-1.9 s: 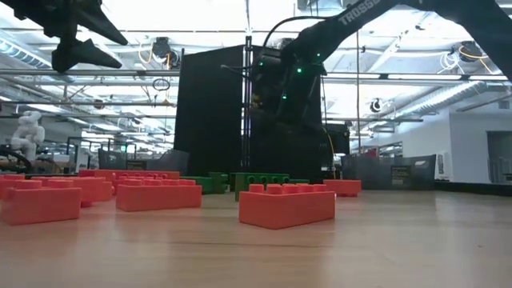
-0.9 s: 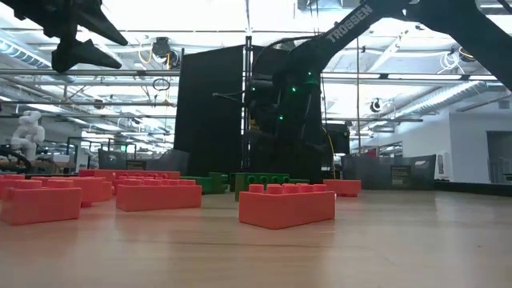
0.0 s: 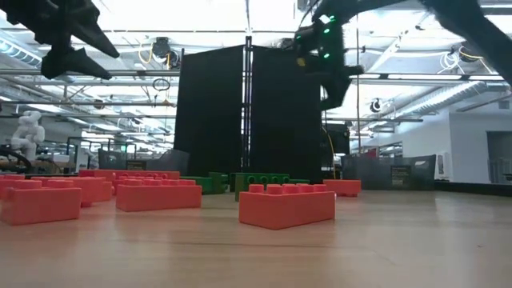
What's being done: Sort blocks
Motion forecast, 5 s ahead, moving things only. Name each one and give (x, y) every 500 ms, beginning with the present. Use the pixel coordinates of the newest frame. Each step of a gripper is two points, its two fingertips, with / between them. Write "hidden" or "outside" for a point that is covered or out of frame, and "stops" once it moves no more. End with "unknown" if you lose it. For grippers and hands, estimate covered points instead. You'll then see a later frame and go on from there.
green toy brick: (326, 104) (363, 130) (358, 155) (361, 175) hidden hidden hidden hidden hidden hidden hidden
green toy brick: (293, 186) (293, 186) (293, 186) (293, 186) (293, 186) (293, 186) (293, 186) (292, 186) (280, 161) (286, 104) (364, 114)
robot's right gripper: (338, 106)/(342, 105) (371, 134)/(376, 133) (360, 157)/(366, 157) (359, 161)/(375, 159) (325, 90)/(336, 99) (284, 92)/(283, 101) (290, 142)/(280, 149) (293, 192)/(282, 192) (291, 195)/(287, 192) (295, 112)/(297, 111) (365, 119)/(371, 117)

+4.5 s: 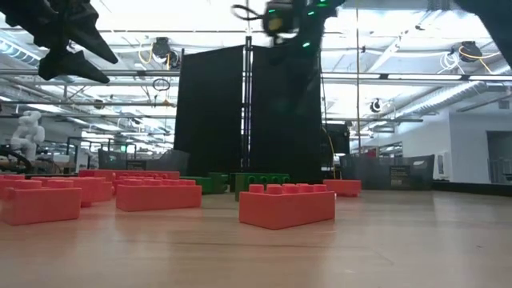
green toy brick: (286, 104) (364, 114) (394, 143) (394, 158) (395, 174) (395, 181) stops
green toy brick: (242, 182) (242, 182) (242, 182) (242, 182) (242, 182) (242, 182) (242, 182) (242, 182) (245, 182) (279, 167) (333, 143)
robot's right gripper: (295, 112)/(297, 111) (365, 119)/(371, 117) (397, 147)/(404, 144) (401, 149)/(411, 145) (366, 134)/(379, 136) (268, 100)/(274, 106) (249, 154)/(254, 156) (239, 161)/(244, 163) (239, 184)/(242, 184) (247, 125)/(250, 126) (342, 83)/(345, 83)

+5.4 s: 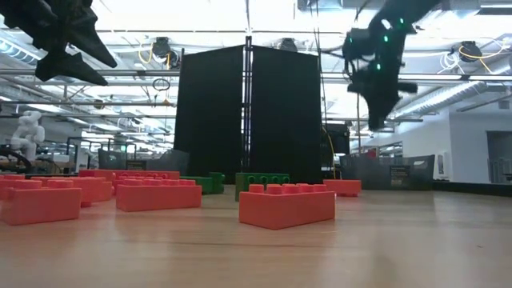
green toy brick: (376, 124) (381, 145) (383, 168) (382, 178) stops
green toy brick: (218, 183) (218, 183) (218, 183) (218, 183) (218, 183) (218, 183) (218, 183) (218, 183) (218, 183) (222, 184) (254, 164)
robot's right gripper: (376, 124)/(380, 124) (382, 154)/(387, 153) (373, 150)/(387, 149) (288, 80)/(299, 91) (231, 115)/(247, 127) (207, 155)/(227, 163) (211, 157)/(230, 166) (216, 138)/(235, 146) (215, 163)/(235, 168) (215, 187)/(236, 191) (227, 197)/(237, 198)

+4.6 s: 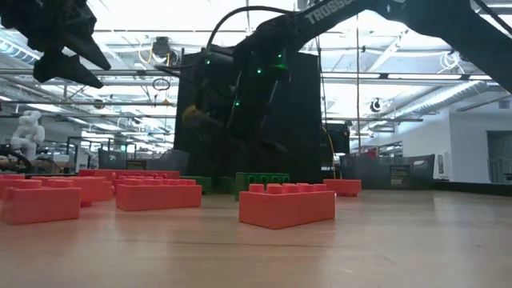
green toy brick: (223, 184) (261, 159) (300, 135) (334, 127) (364, 145) (393, 164) (411, 175) stops
green toy brick: (262, 187) (262, 187) (262, 187) (262, 187) (262, 187) (262, 187) (262, 187) (262, 187) (262, 187) (272, 169) (287, 139)
robot's right gripper: (216, 191)/(236, 195) (229, 195)/(239, 197) (267, 136)/(275, 137) (351, 121)/(356, 119) (395, 128)/(402, 126) (403, 150)/(411, 149) (399, 151)/(417, 147) (315, 93)/(324, 106) (276, 114)/(269, 125) (275, 170)/(262, 176) (273, 206)/(269, 205)

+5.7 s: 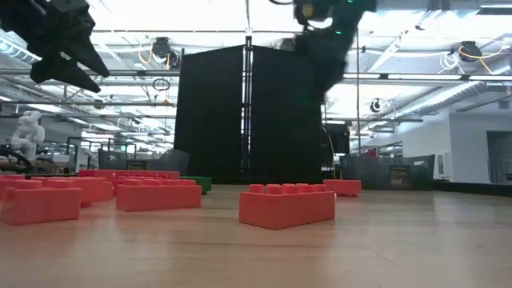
green toy brick: (308, 97) (359, 115) (381, 142) (396, 154) (403, 161) (410, 168) stops
robot's right gripper: (316, 104)/(317, 105) (361, 118)/(365, 117) (384, 145)/(387, 144) (397, 158)/(401, 157) (401, 159)/(414, 155) (353, 121)/(365, 123) (253, 90)/(261, 100) (203, 128)/(216, 140) (200, 135)/(218, 145) (186, 157)/(207, 166) (188, 197)/(212, 201)

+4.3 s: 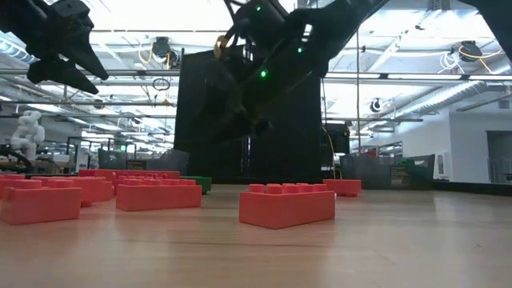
green toy brick: (195, 186) (195, 186) (197, 186) (210, 154) (307, 122) (352, 121) (360, 140) (365, 154) (365, 164) (366, 174) (366, 174)
robot's right gripper: (192, 139)/(211, 149) (180, 179)/(204, 186) (200, 204)/(216, 205) (205, 151)/(214, 155) (321, 105)/(327, 104) (361, 137)/(369, 135) (366, 151)/(375, 151) (354, 150)/(374, 151) (270, 72)/(280, 87) (203, 121)/(217, 130) (196, 132)/(213, 133)

